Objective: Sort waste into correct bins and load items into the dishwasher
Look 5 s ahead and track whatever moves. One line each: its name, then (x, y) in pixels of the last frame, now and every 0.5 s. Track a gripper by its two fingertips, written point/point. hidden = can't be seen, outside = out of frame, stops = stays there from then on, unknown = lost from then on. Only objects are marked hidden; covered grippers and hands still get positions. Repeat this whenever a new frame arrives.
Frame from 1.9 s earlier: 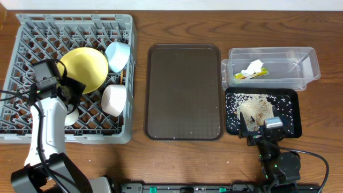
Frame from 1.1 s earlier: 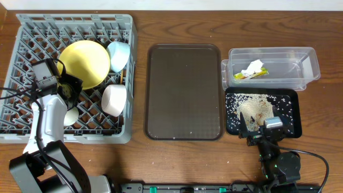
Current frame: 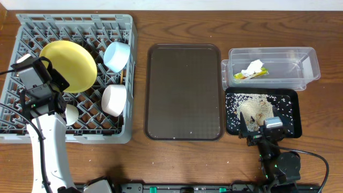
yellow plate: (68, 66) (70, 69) (70, 72) (70, 75) (69, 76) (68, 76) (67, 77) (65, 78) (65, 75) (63, 72) (68, 70)
robot's left gripper: (45, 80)/(46, 79) (46, 79)/(47, 79) (44, 78)/(45, 77) (45, 81)/(50, 79) (57, 100)/(67, 85) (33, 102)/(37, 89) (47, 105)/(50, 94) (44, 97)/(47, 86) (47, 90)/(47, 89) (36, 83)/(37, 82) (48, 70)/(49, 69)

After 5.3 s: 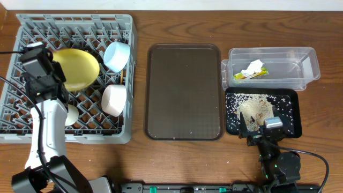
yellow plate: (73, 70) (71, 74) (71, 74) (71, 72) (69, 65) (67, 62) (73, 66) (81, 73) stops
robot's left gripper: (39, 69)/(40, 69) (31, 71)/(37, 69) (37, 98)/(43, 86) (51, 93)/(52, 92) (50, 81)/(51, 80) (37, 77)/(38, 76) (47, 72)/(48, 72) (43, 72)/(44, 71) (65, 95)/(77, 84) (80, 93)/(92, 81) (85, 103)/(89, 86)

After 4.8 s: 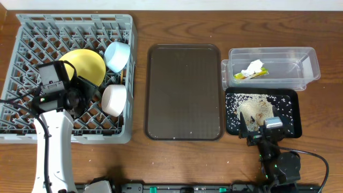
yellow plate: (81, 72) (81, 72) (81, 72) (84, 66) (75, 62) (68, 65) (65, 68) (66, 70) (69, 71) (75, 71) (82, 73)
robot's left gripper: (84, 100)/(92, 86) (87, 99)/(87, 82) (84, 99)/(85, 84) (84, 89)/(84, 88) (61, 83)/(61, 82) (50, 85)/(51, 84) (45, 84)/(46, 84) (45, 84)/(46, 84) (45, 82)/(46, 81) (54, 77)/(57, 76) (58, 95)/(82, 82)

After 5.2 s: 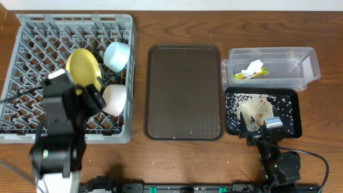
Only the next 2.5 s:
robot's left gripper: (68, 100)/(94, 87) (89, 110)/(116, 101) (89, 98)/(117, 95) (102, 107)/(129, 108) (106, 110)/(132, 111) (106, 110)/(132, 111)

